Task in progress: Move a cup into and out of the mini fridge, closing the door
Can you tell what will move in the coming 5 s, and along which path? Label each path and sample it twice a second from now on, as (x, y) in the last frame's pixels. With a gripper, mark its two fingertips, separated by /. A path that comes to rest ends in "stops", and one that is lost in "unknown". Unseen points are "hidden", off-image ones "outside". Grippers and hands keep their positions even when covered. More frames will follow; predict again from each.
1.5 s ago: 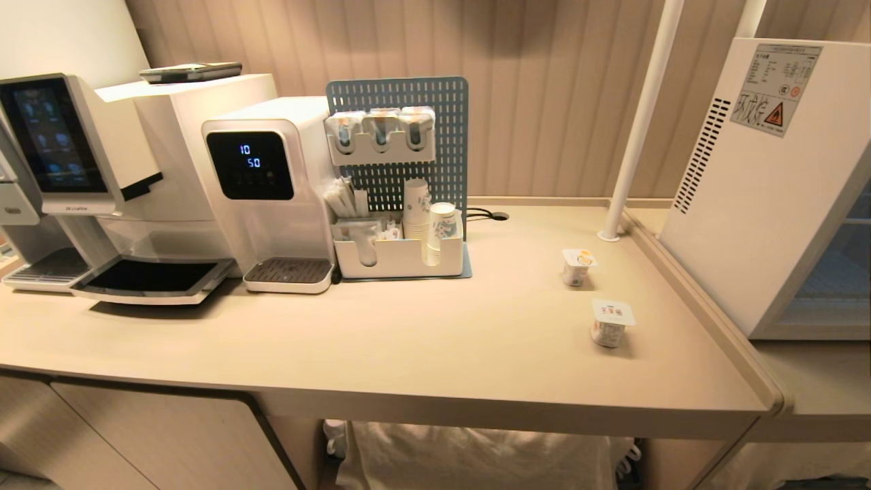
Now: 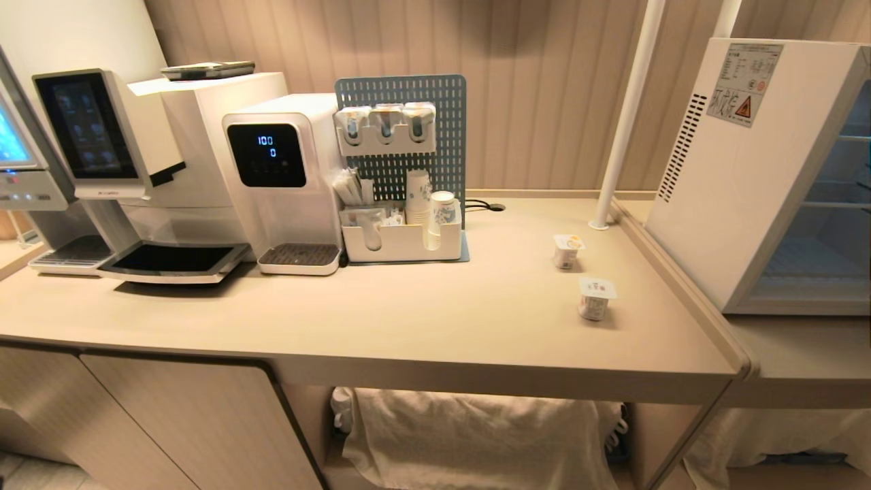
mini fridge glass door: hidden hidden hidden (859, 311) (842, 307) (827, 286) (818, 275) (809, 267) (786, 264) (760, 261) (741, 258)

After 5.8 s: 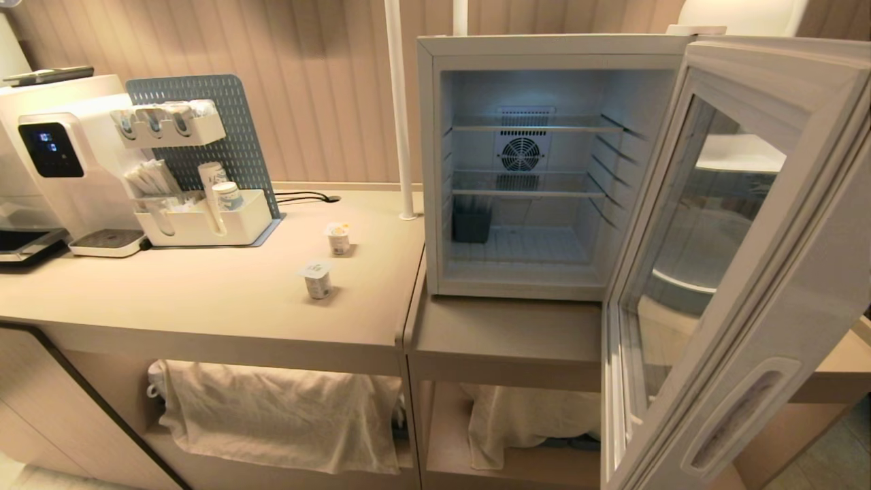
mini fridge glass door: (712, 255) (649, 235) (585, 216) (564, 197) (555, 185) (554, 185) (553, 185) (553, 185) (553, 185) (593, 185) (653, 185)
robot's right gripper: (862, 280)/(864, 281) (702, 229)/(702, 229) (612, 237)/(613, 237) (544, 225)/(545, 225) (567, 259)/(568, 259) (775, 262)/(777, 262) outside outside outside stops

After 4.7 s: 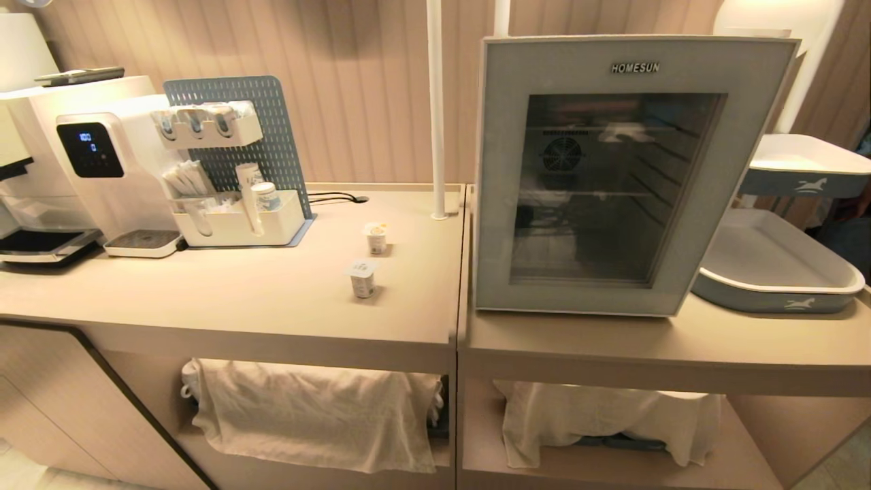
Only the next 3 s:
mini fridge glass door: (615, 185) (673, 185) (725, 184) (776, 184) (795, 183) (818, 187) (829, 197)

